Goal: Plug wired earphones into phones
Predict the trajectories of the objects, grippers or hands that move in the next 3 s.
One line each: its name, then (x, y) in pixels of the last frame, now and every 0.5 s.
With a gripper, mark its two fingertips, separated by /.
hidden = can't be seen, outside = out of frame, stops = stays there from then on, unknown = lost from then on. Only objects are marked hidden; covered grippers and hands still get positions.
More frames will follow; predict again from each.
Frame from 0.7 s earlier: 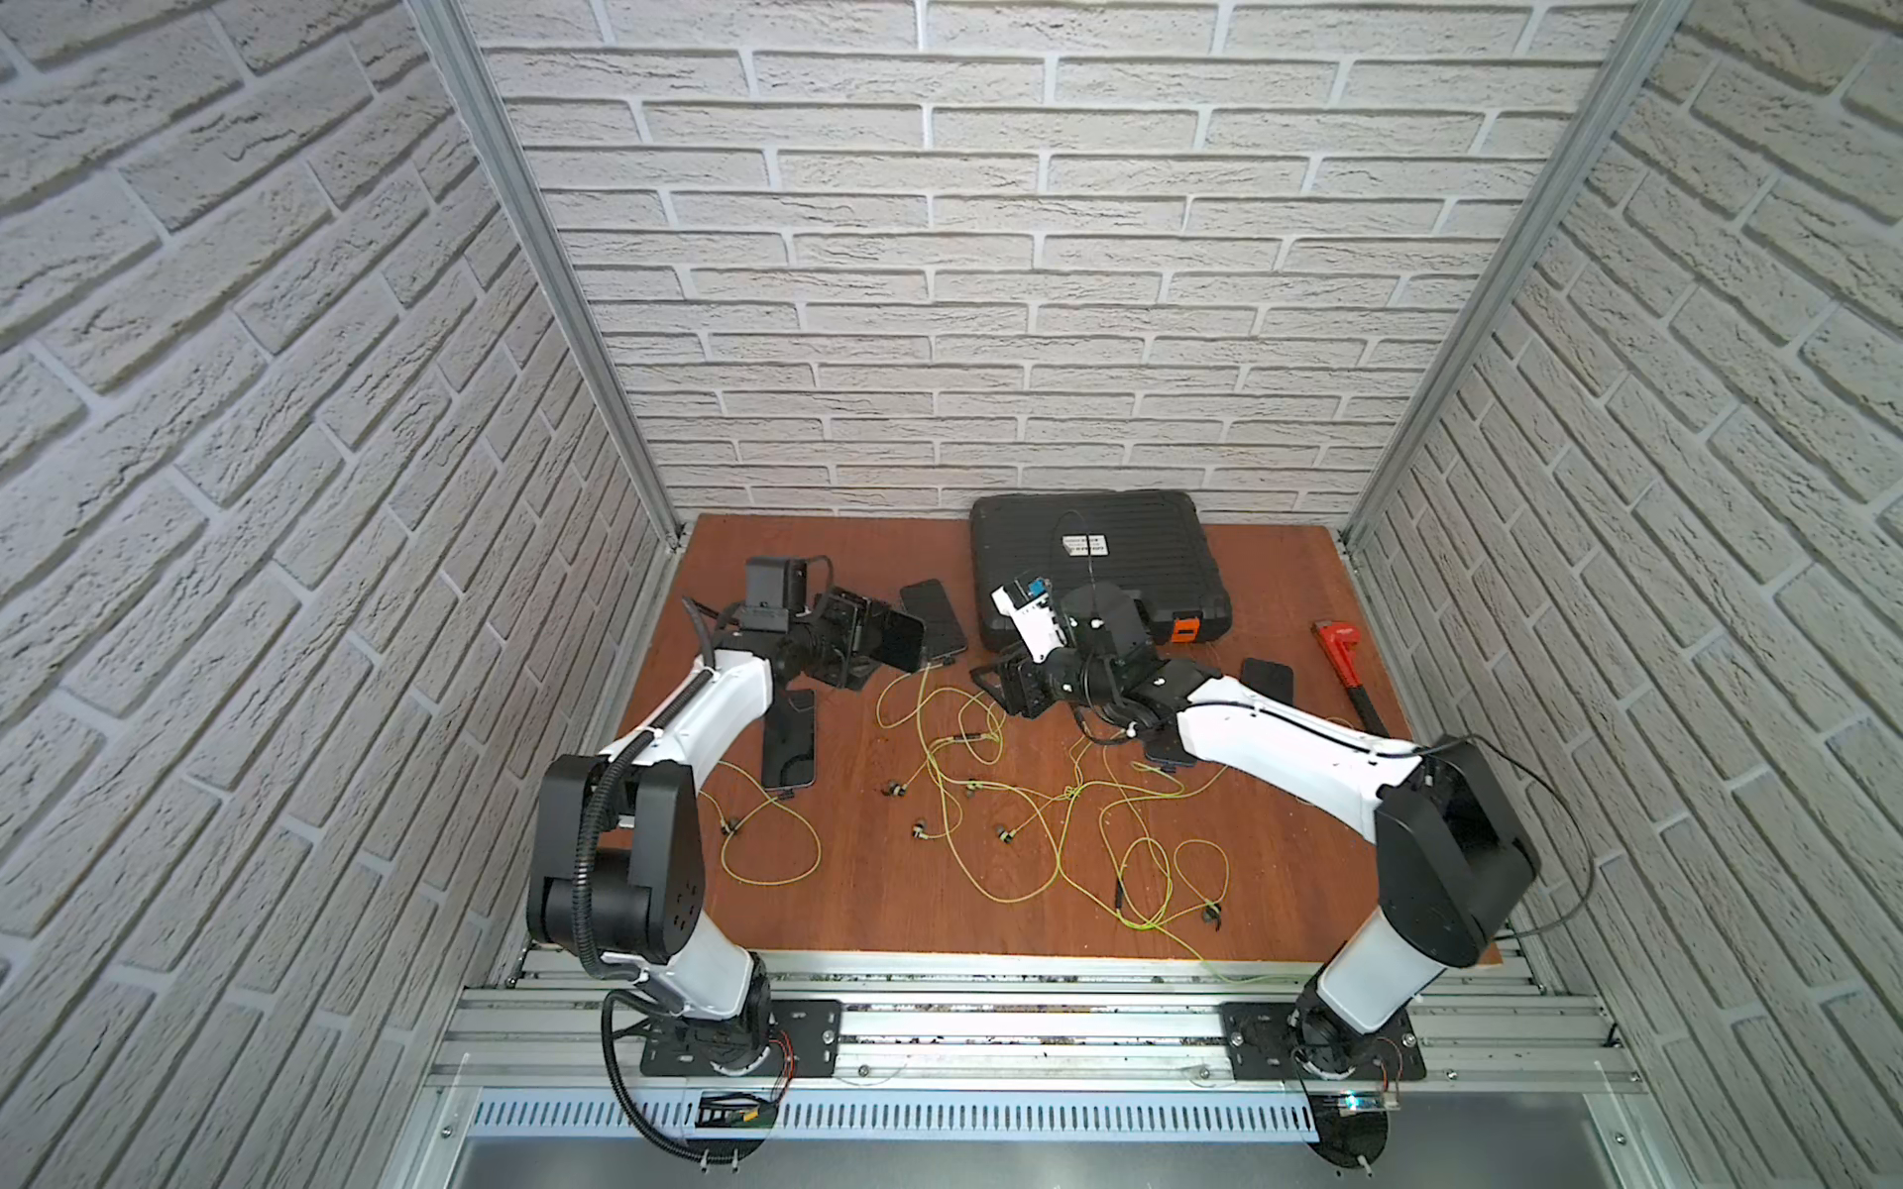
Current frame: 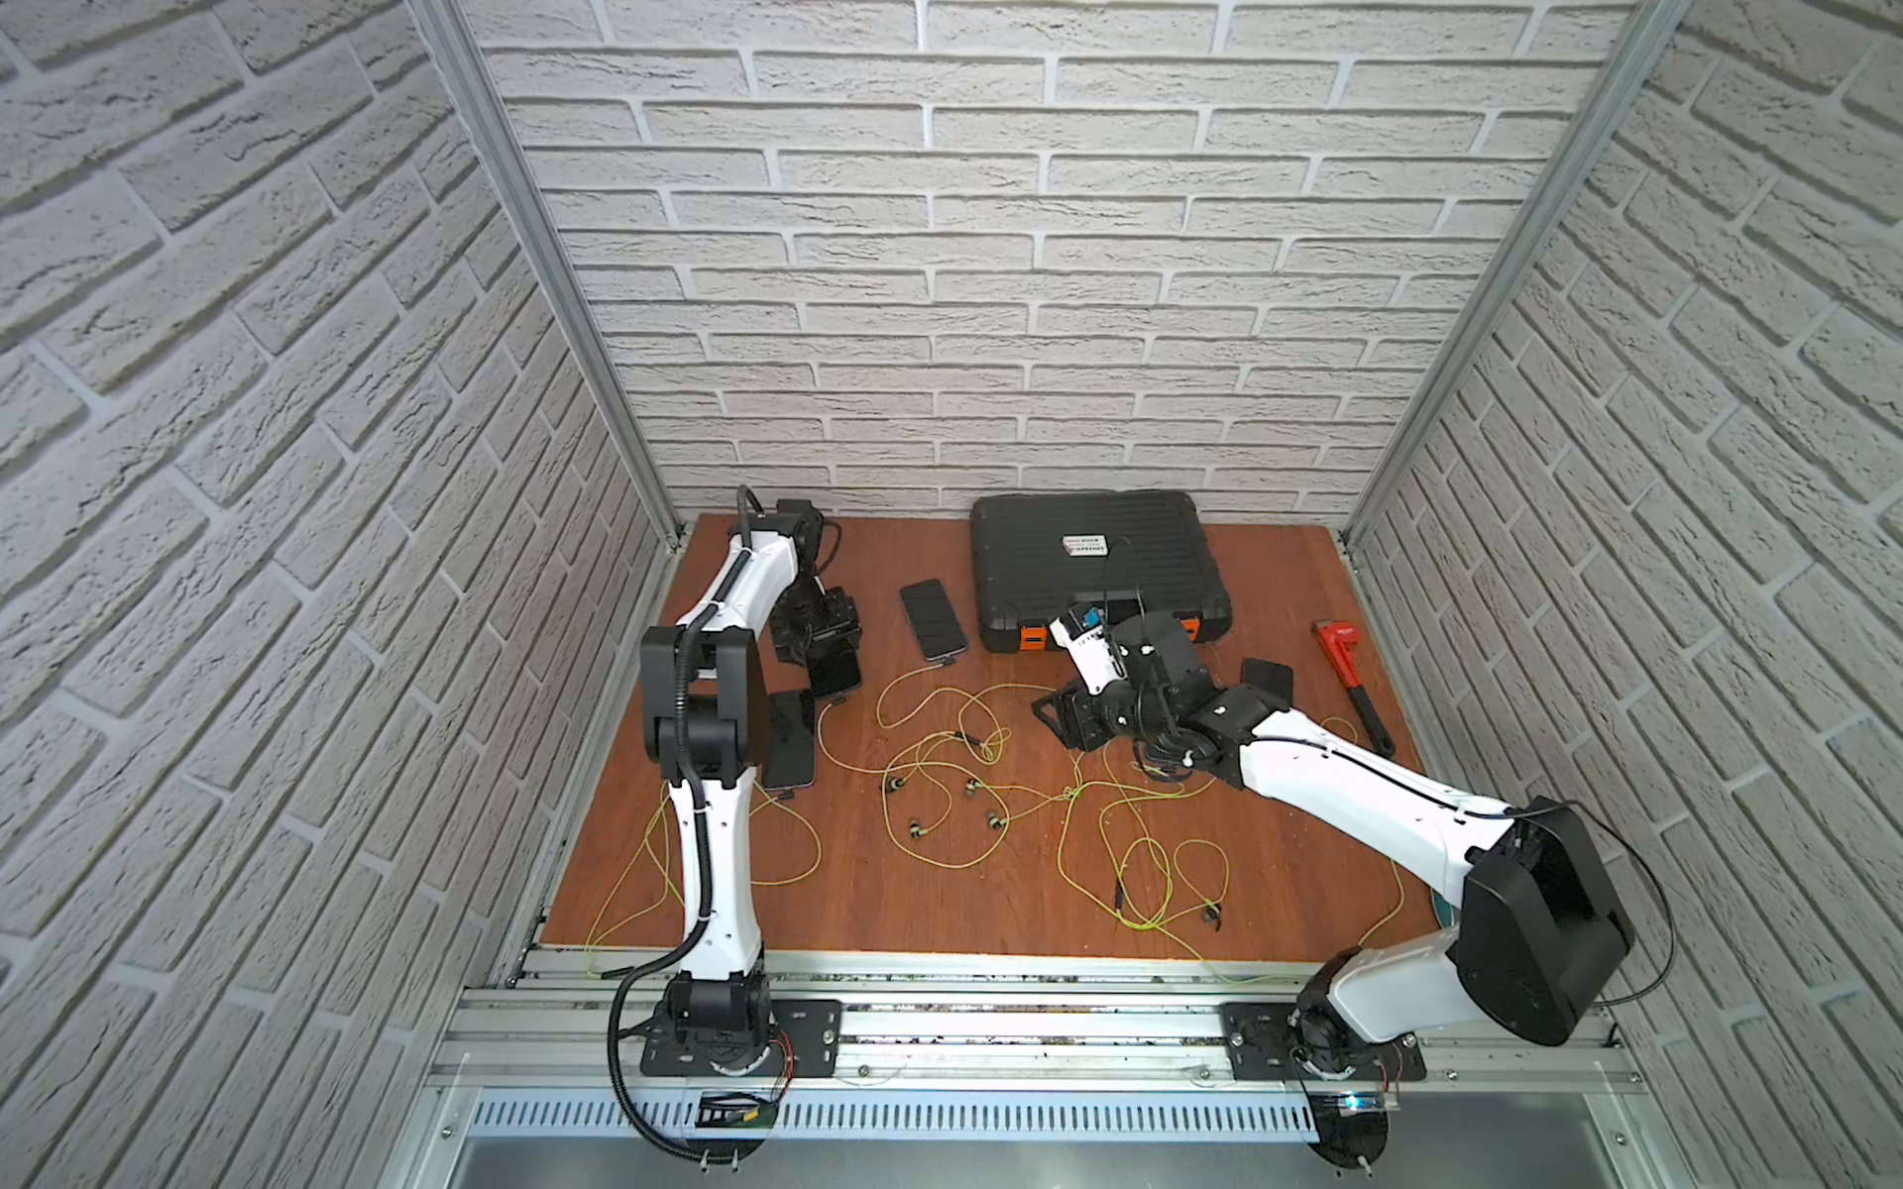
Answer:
robot's left gripper: (812, 662)/(858, 646) (831, 656)/(876, 649) (805, 646)/(866, 639) (673, 708)/(747, 682) (680, 716)/(749, 693) (690, 705)/(761, 686) (703, 704)/(774, 690)
robot's right gripper: (1036, 708)/(1068, 690) (1046, 704)/(1085, 687) (1108, 685)/(1171, 668) (1215, 710)/(1288, 706) (1230, 695)/(1303, 694) (1235, 687)/(1308, 688) (1218, 687)/(1289, 689)

